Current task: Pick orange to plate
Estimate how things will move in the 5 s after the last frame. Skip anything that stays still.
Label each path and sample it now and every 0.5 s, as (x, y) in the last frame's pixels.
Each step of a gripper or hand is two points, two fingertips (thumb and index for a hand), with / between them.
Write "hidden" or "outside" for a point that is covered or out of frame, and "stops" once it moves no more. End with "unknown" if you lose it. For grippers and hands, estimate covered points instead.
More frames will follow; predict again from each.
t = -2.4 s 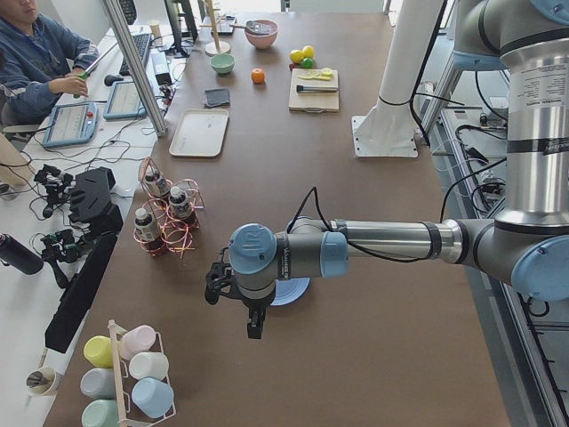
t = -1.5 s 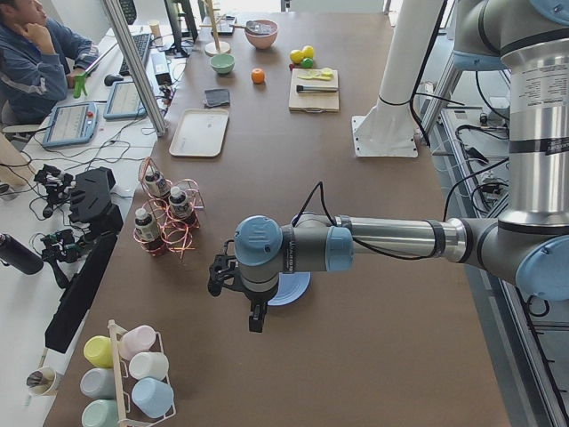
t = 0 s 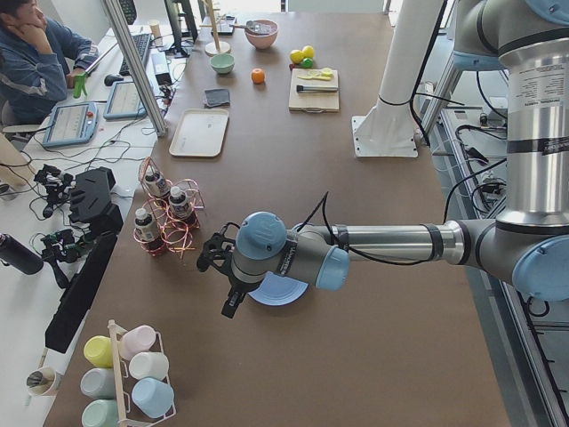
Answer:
blue plate: (277, 280) (277, 276) (277, 271) (277, 266) (274, 257) (270, 248) (269, 216) (269, 172) (270, 134) stops
robot's left gripper: (231, 309)/(248, 281) (245, 315)/(257, 288) (258, 312)/(267, 289) (265, 307)/(269, 297) (266, 308)/(269, 301) (264, 292)/(264, 291) (245, 242)/(246, 241) (248, 189)/(248, 188) (267, 154)/(267, 153) (271, 152)/(271, 151) (255, 177)/(259, 158)
robot's right gripper: (282, 13)/(281, 7) (279, 23)/(277, 16) (279, 25)/(277, 18) (279, 25)/(277, 18) (279, 25)/(277, 18) (279, 25)/(277, 18) (279, 26)/(277, 19) (278, 26)/(276, 19) (278, 27)/(276, 20) (278, 28)/(275, 21) (267, 38)/(267, 31)

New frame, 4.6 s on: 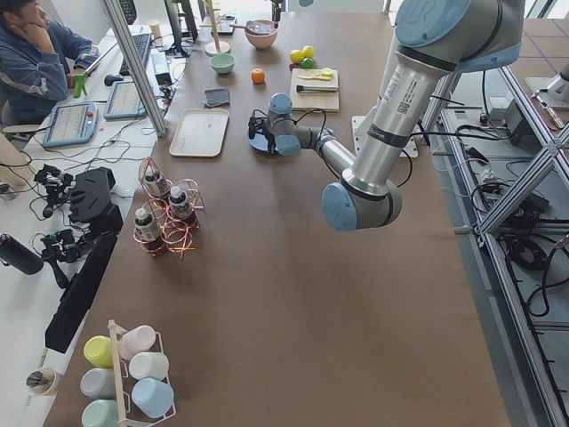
orange: (258, 76) (258, 76) (258, 76) (258, 76) (258, 76) (257, 78) (257, 81) (256, 84) (259, 96) (269, 119) (273, 132)
human hand on the left: (18, 31)/(25, 25) (26, 34)/(33, 25) (41, 30)/(44, 21) (36, 30)/(40, 21) (25, 30)/(30, 22) (18, 30)/(24, 23) stops
robot's left gripper: (269, 155)/(269, 150) (248, 192)/(254, 171) (222, 251)/(235, 226) (227, 284)/(240, 255) (231, 291)/(244, 261) (233, 293)/(246, 263) (235, 294)/(248, 264) stops
robot's right gripper: (276, 29)/(274, 22) (264, 47)/(265, 39) (259, 67)/(260, 57) (256, 73)/(257, 63) (257, 75)/(257, 65) (258, 77)/(258, 68) (259, 80)/(259, 71) (256, 79)/(257, 72) (258, 97)/(262, 89) (270, 125)/(276, 116) (272, 138)/(278, 128)

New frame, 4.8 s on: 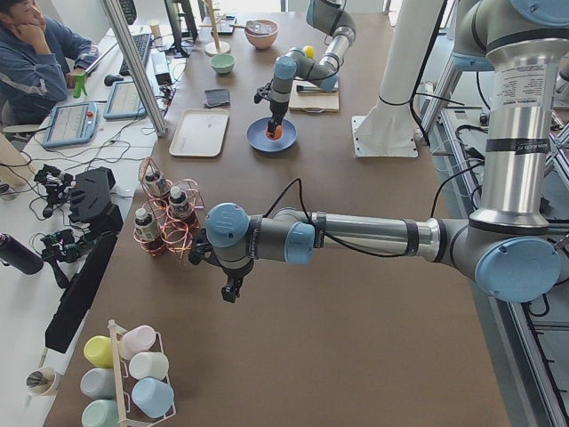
robot's left gripper: (236, 294)/(249, 264) (239, 297)/(251, 267) (240, 298)/(252, 267) (241, 299)/(252, 269) (243, 301)/(254, 271) (244, 302)/(255, 272) (244, 302)/(255, 272) (244, 302)/(255, 272) (250, 307)/(261, 276) stops
robot's right gripper: (272, 135)/(278, 126) (272, 138)/(277, 128) (267, 134)/(273, 123) (251, 105)/(257, 94) (250, 40)/(252, 29) (267, 9)/outside (281, 5)/outside (287, 10)/(287, 1) stops

